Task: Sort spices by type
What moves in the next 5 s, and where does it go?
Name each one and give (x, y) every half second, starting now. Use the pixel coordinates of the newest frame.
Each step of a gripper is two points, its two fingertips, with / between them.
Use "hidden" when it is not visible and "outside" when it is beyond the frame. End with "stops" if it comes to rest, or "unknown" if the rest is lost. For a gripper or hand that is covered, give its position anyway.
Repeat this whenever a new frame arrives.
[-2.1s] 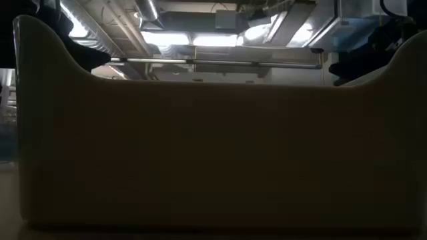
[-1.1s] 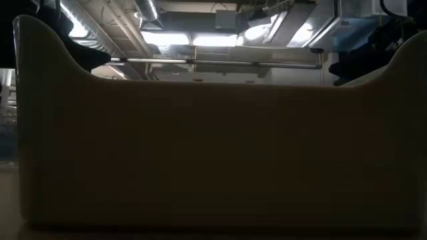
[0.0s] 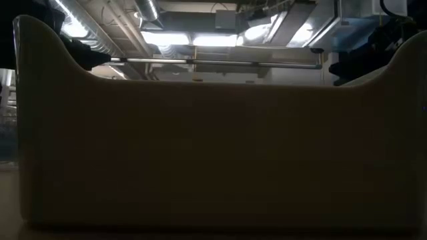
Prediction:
robot's left gripper: (109, 60)/(108, 60) (109, 58)/(109, 57) (112, 46)/(112, 46) stops
robot's right gripper: (330, 71)/(329, 73) (326, 64)/(326, 65) (324, 64)/(325, 64) (314, 69)/(315, 69) (324, 99)/(326, 98) (320, 110)/(331, 108) (316, 119)/(328, 118) (318, 132)/(330, 130) (320, 132)/(328, 130) (324, 113)/(331, 113) (330, 90)/(335, 95)

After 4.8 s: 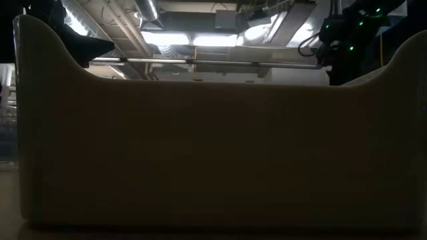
white spice bottle: hidden (329, 83) (339, 74) (332, 89) hidden hidden hidden hidden hidden hidden hidden
robot's left gripper: (114, 47)/(114, 47) (114, 47)/(114, 46) (114, 47)/(114, 46) (114, 47)/(114, 46) (114, 47)/(114, 46) (114, 47)/(114, 46) (113, 38)/(113, 38) (116, 33)/(115, 25) (124, 45)/(129, 39) (102, 67)/(107, 65) (80, 77)/(88, 76)
robot's right gripper: (329, 100)/(335, 102) (330, 75)/(331, 82) (345, 60)/(340, 71) (338, 86)/(332, 91) (336, 118)/(329, 120) (331, 119)/(326, 120) (334, 110)/(327, 112) (307, 77)/(302, 83) (291, 70)/(288, 74) (287, 67)/(285, 71) (283, 64)/(280, 67)

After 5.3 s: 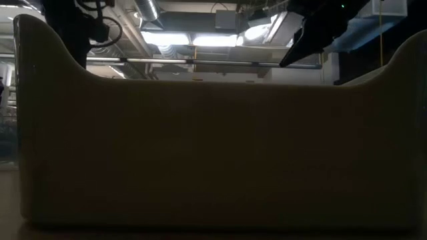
white spice bottle: hidden hidden hidden hidden hidden hidden hidden hidden hidden (161, 95) (223, 79)
robot's left gripper: (76, 82)/(82, 82) (63, 93)/(68, 94) (61, 101)/(66, 102) (53, 102)/(58, 104) (41, 104)/(46, 106) (34, 112)/(34, 116) (40, 114)/(40, 117) (82, 102)/(84, 103) (111, 101)/(113, 101) (162, 81)/(164, 79) (215, 66)/(221, 61)
robot's right gripper: (284, 64)/(280, 67) (285, 63)/(280, 67) (284, 63)/(280, 67) (284, 63)/(280, 67) (284, 63)/(279, 66) (284, 63)/(279, 66) (284, 63)/(280, 67) (288, 79)/(284, 81) (292, 85)/(287, 88) (301, 66)/(295, 72) (328, 55)/(324, 63)

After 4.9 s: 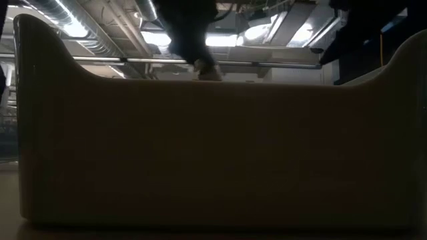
white spice bottle: (210, 83) (272, 61) (339, 52) hidden hidden hidden hidden hidden hidden hidden hidden
robot's left gripper: (205, 70)/(210, 65) (259, 47)/(268, 37) (314, 35)/(329, 22) (322, 72)/(337, 64) (315, 103)/(330, 100) (315, 108)/(332, 104) (323, 104)/(341, 96) (321, 83)/(337, 73) (255, 66)/(262, 59) (197, 70)/(201, 67) (154, 73)/(159, 74)
robot's right gripper: (325, 56)/(321, 64) (334, 57)/(330, 65) (339, 61)/(335, 68) (341, 62)/(336, 69) (341, 63)/(337, 69) (341, 63)/(337, 69) (341, 63)/(337, 69) (342, 64)/(338, 70) (338, 61)/(335, 68) (321, 56)/(323, 60) (303, 54)/(304, 52)

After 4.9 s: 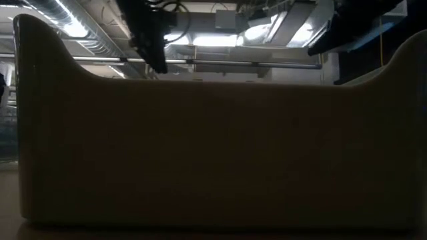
brown spice jar: hidden hidden hidden hidden hidden hidden hidden hidden (118, 64) (70, 57) (19, 104)
robot's left gripper: (159, 72)/(164, 73) (148, 78)/(152, 81) (120, 90)/(131, 96) (113, 99)/(124, 104) (104, 112)/(115, 118) (107, 123)/(117, 129) (113, 124)/(120, 128) (128, 99)/(133, 101) (120, 66)/(120, 57) (70, 64)/(62, 51) (48, 104)/(38, 102)
robot's right gripper: (307, 54)/(308, 53) (289, 75)/(293, 70) (285, 92)/(289, 87) (286, 94)/(289, 91) (285, 94)/(289, 91) (285, 94)/(289, 91) (285, 94)/(289, 91) (286, 94)/(289, 91) (286, 94)/(290, 91) (282, 91)/(287, 88) (281, 90)/(286, 87)

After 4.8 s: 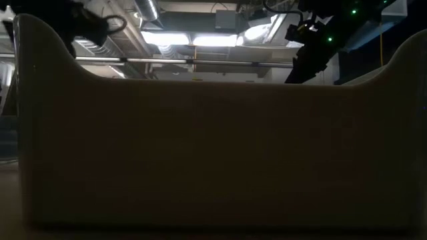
brown spice jar: (19, 95) (19, 119) (14, 117) stops
robot's left gripper: (49, 91)/(38, 86) (47, 108)/(35, 107) (64, 94)/(50, 88) (124, 62)/(117, 57) (144, 73)/(143, 69) (154, 80)/(155, 77) (154, 80)/(155, 77) (154, 80)/(155, 77) (155, 79)/(158, 74) (154, 81)/(158, 75) (150, 66)/(151, 53)
robot's right gripper: (281, 90)/(286, 87) (279, 88)/(285, 86) (279, 88)/(284, 86) (273, 83)/(279, 82) (244, 81)/(253, 82) (218, 95)/(230, 96) (205, 109)/(217, 110) (205, 123)/(217, 122) (202, 122)/(214, 121) (199, 112)/(208, 112) (184, 82)/(193, 85)

